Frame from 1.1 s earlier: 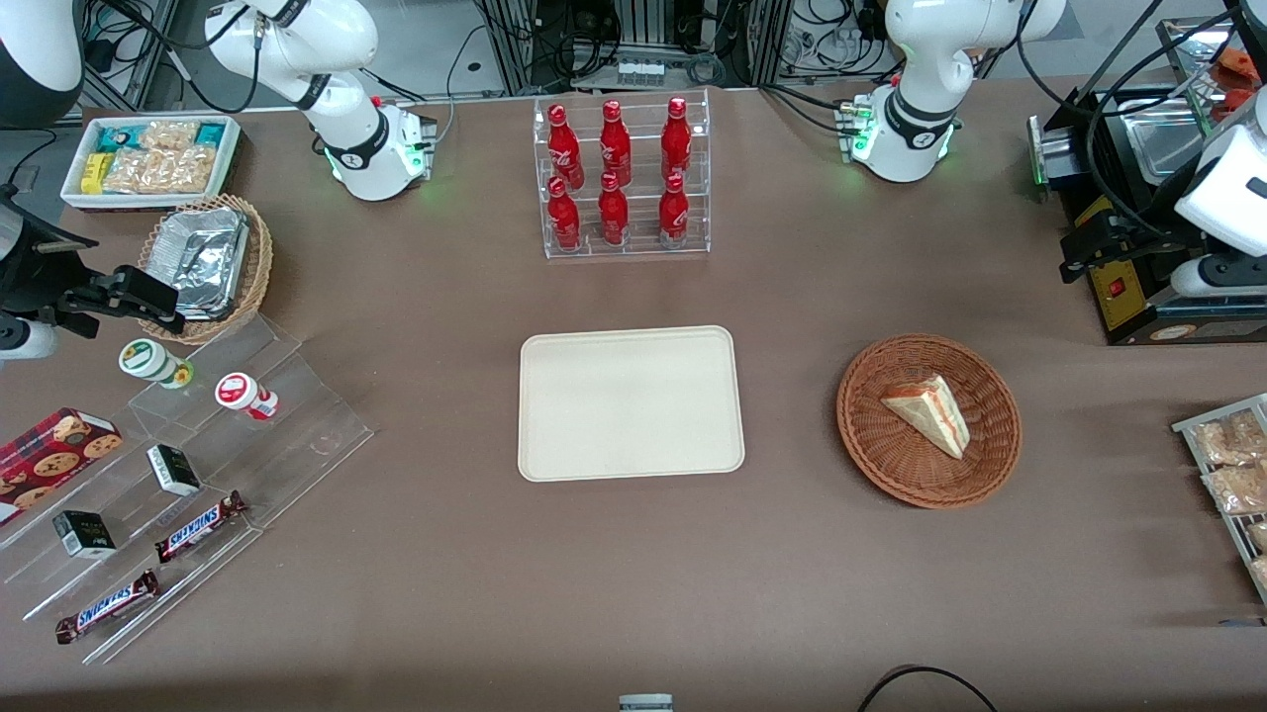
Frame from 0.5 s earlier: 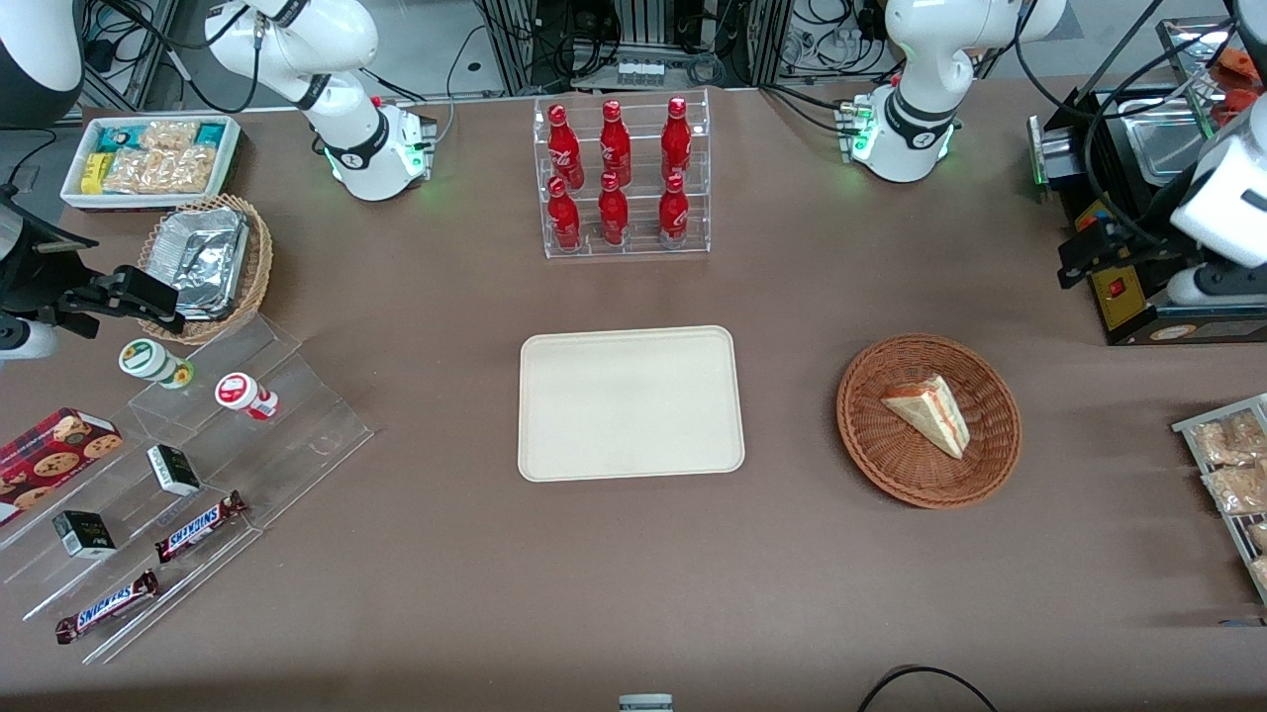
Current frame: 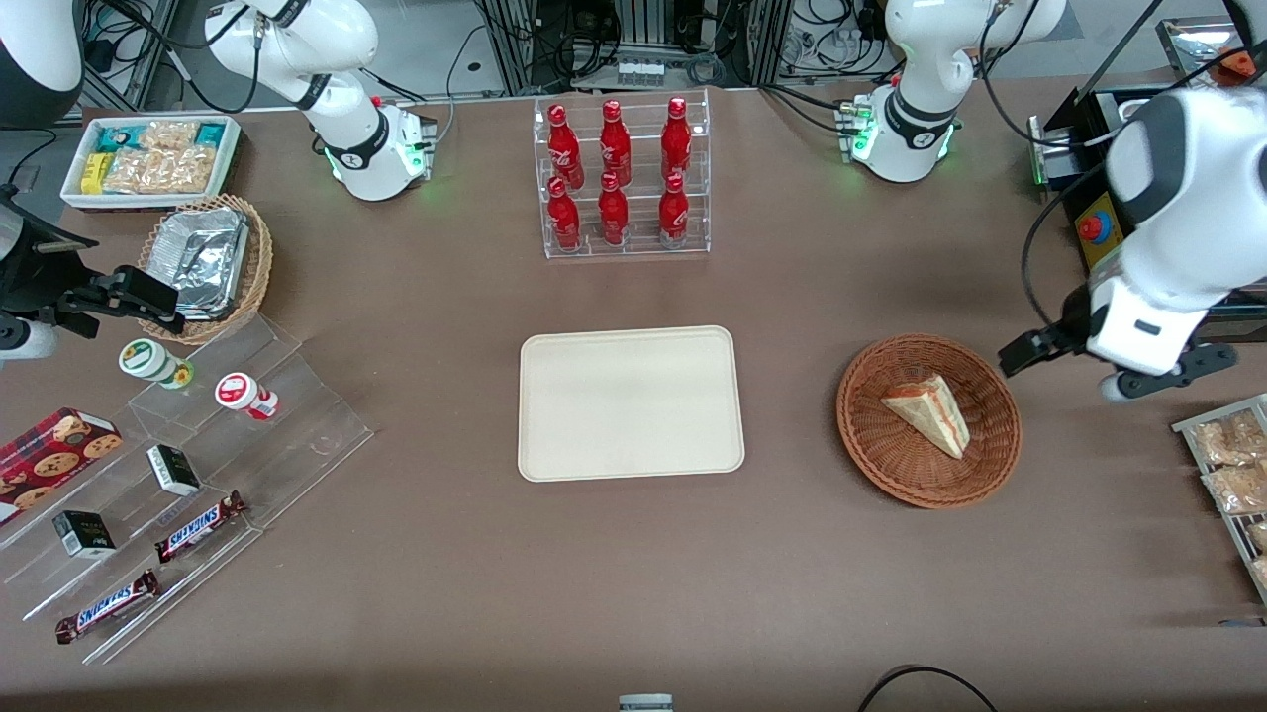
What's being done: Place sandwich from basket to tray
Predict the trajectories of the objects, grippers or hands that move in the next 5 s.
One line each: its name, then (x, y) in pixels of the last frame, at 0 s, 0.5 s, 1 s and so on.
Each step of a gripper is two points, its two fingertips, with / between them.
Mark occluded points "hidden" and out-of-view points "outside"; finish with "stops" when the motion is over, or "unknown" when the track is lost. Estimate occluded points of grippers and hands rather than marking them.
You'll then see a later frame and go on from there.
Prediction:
triangular sandwich: (930, 413) (930, 413) (930, 413) (933, 415) (942, 418) (950, 422) (870, 426) (738, 422) (664, 406) (640, 390) (633, 386)
gripper: (1008, 368)/(1071, 348) (956, 402)/(997, 367) (927, 407)/(963, 371) (914, 422)/(948, 386) (917, 417)/(933, 400) (945, 408)/(956, 399) (867, 404)/(877, 399) (720, 395)/(730, 393) (641, 380)/(651, 380) (626, 366)/(635, 367) (625, 368)/(644, 368)

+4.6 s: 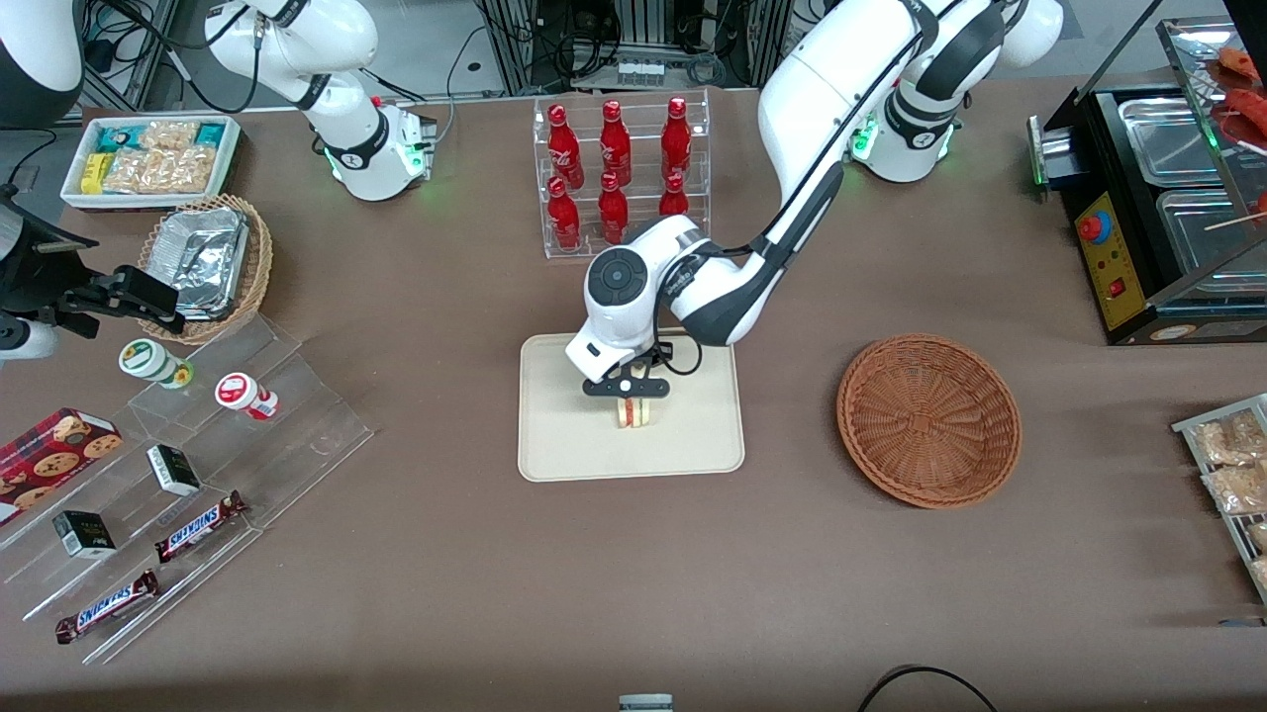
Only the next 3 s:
gripper: (629, 368)/(637, 368) (621, 369)/(650, 369) (600, 368)/(655, 368) (686, 378)/(752, 367) (845, 379)/(918, 368) (938, 338)/(1016, 331) (1003, 309)/(1082, 305)

